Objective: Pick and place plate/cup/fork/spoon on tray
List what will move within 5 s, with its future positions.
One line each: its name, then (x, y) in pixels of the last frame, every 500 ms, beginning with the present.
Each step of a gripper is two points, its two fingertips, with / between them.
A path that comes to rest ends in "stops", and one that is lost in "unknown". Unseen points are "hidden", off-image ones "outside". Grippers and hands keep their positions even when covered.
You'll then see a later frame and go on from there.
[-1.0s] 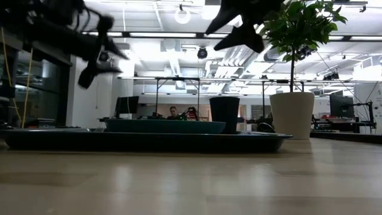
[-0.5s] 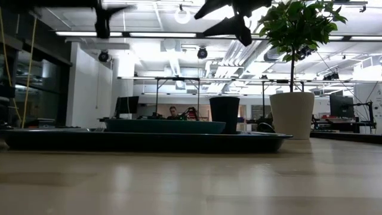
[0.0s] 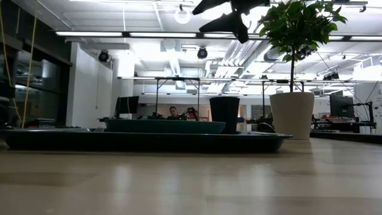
robot's left gripper: outside outside outside outside (85, 8)/(85, 8) (89, 17)/(89, 17) stops
robot's right gripper: (194, 15)/(199, 30) (213, 4)/(216, 15) (245, 6)/(245, 6) (253, 5)/(253, 6) outside outside outside (322, 1)/(322, 1) (308, 42)/(308, 42) (322, 39)/(321, 39) (320, 41)/(320, 41)

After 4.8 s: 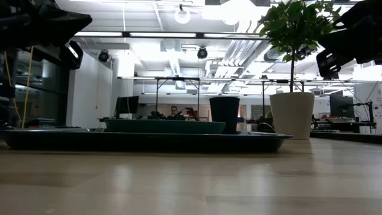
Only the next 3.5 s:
robot's left gripper: (89, 17)/(89, 17) (83, 14)/(83, 14) (82, 35)/(82, 35) stops

